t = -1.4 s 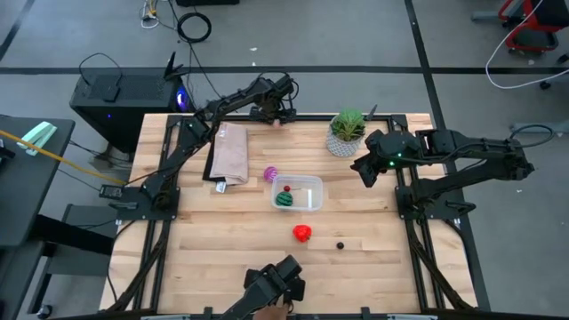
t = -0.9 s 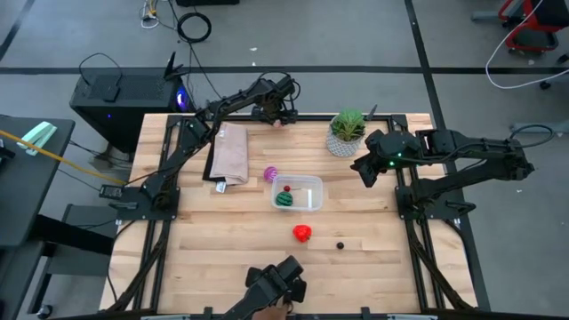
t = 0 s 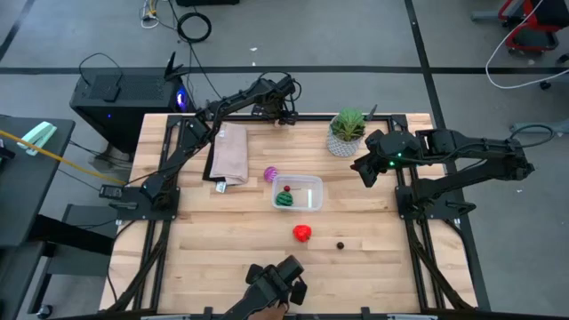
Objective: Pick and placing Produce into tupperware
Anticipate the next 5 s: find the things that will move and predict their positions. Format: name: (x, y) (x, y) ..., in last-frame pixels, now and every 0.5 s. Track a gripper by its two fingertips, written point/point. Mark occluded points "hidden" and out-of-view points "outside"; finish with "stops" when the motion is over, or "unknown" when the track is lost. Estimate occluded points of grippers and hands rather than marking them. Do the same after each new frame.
small pink peach: (276, 123) hidden hidden hidden hidden (321, 165) (308, 166) (307, 162) (308, 166) hidden hidden
robot's left gripper: (275, 124)/(282, 125) (277, 115)/(284, 117) (282, 107)/(288, 110) (289, 111)/(294, 114) (318, 145)/(322, 149) (323, 163)/(325, 171) (308, 162)/(309, 172) (308, 156)/(309, 164) (310, 172)/(310, 179) (296, 186)/(295, 193) (295, 180)/(295, 187)

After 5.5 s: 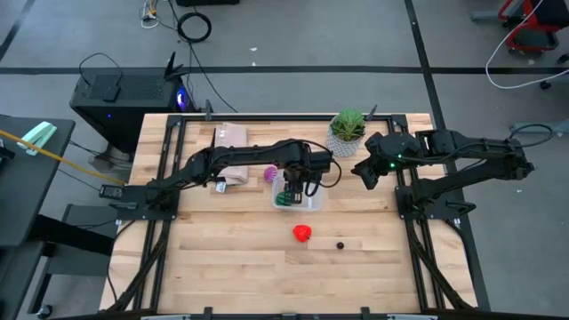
robot's left gripper: (295, 179)/(295, 187) (295, 178)/(295, 188) (291, 176)/(291, 184) (286, 147)/(287, 153) (279, 140)/(280, 145) (266, 139)/(267, 144) (258, 129)/(260, 134) (264, 117)/(265, 122) (267, 91)/(267, 93) (268, 130)/(269, 131) (252, 159)/(252, 160)
robot's right gripper: (351, 172)/(355, 168) (351, 172)/(355, 168) (352, 172)/(356, 168) (357, 172)/(360, 168) (367, 208)/(369, 203) (363, 245)/(364, 237) (346, 244)/(345, 236) (344, 249)/(342, 238) (340, 246)/(339, 234) (343, 246)/(341, 235) (346, 249)/(345, 237)

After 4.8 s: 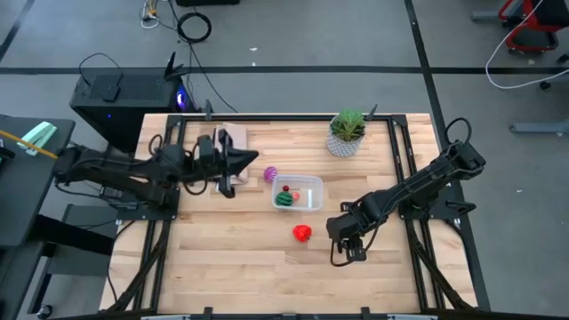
robot's left gripper: (258, 151)/(258, 152) (252, 168)/(252, 168) (249, 174)/(249, 175) stops
robot's right gripper: (345, 247)/(344, 236) (345, 250)/(344, 238) (342, 252)/(341, 241) (344, 251)/(344, 241) (342, 246)/(342, 235) (343, 249)/(342, 238) (342, 253)/(341, 241) (340, 252)/(340, 242) (340, 252)/(340, 245) (338, 251)/(338, 244) (317, 226)/(317, 218)

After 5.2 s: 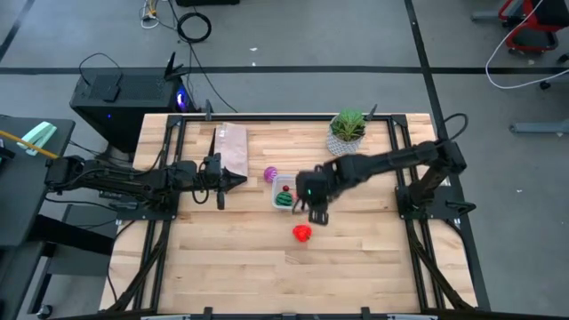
robot's left gripper: (248, 178)/(248, 179) (248, 178)/(248, 179) (248, 179)/(248, 179) (248, 179)/(248, 180) (248, 179)/(248, 180) (248, 179)/(248, 180) (248, 179)/(248, 180) (246, 176)/(246, 177) (230, 176)/(230, 178) stops
robot's right gripper: (310, 208)/(311, 200) (310, 193)/(311, 187) (310, 194)/(311, 188) (310, 195)/(311, 185) (320, 207)/(321, 197) (341, 241)/(345, 230) (350, 259)/(354, 250) (322, 249)/(327, 242) (303, 258)/(309, 252) (307, 244)/(313, 238) (316, 249)/(324, 244)

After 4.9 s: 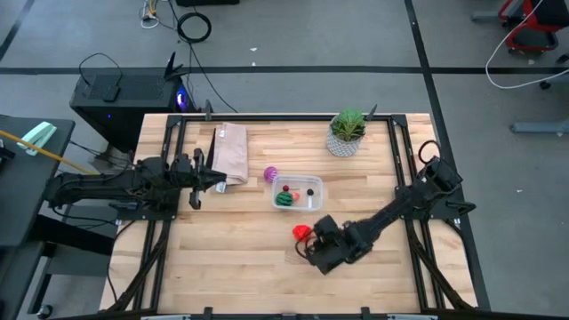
red bell pepper: (302, 233) (302, 233) (302, 233) (302, 233) (302, 233) (302, 232) (301, 232) hidden hidden hidden (301, 191)
robot's right gripper: (316, 244)/(323, 240) (314, 245)/(324, 235) (305, 248)/(320, 232) (300, 241)/(315, 224) (293, 239)/(308, 223) (292, 238)/(307, 224) (294, 238)/(305, 226) (290, 240)/(301, 228) (281, 222)/(292, 208) (288, 192)/(303, 185) (290, 194)/(307, 192)

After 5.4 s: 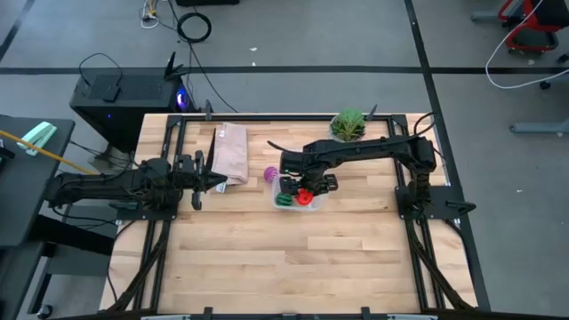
robot's left gripper: (228, 177)/(228, 178) (228, 178)/(228, 179) (228, 177)/(228, 179) (228, 178)/(228, 179) (228, 178)/(228, 179) (224, 172)/(224, 174) (214, 156)/(214, 157) (206, 142)/(206, 143) (209, 146)/(210, 147) stops
robot's right gripper: (295, 198)/(312, 198) (290, 195)/(307, 195) (289, 196)/(308, 195) (274, 187)/(291, 186) (257, 154)/(270, 150) (250, 156)/(260, 152) (240, 148)/(247, 141) (252, 164)/(253, 150) (260, 171)/(267, 159) (263, 169)/(276, 164) (262, 172)/(276, 168)

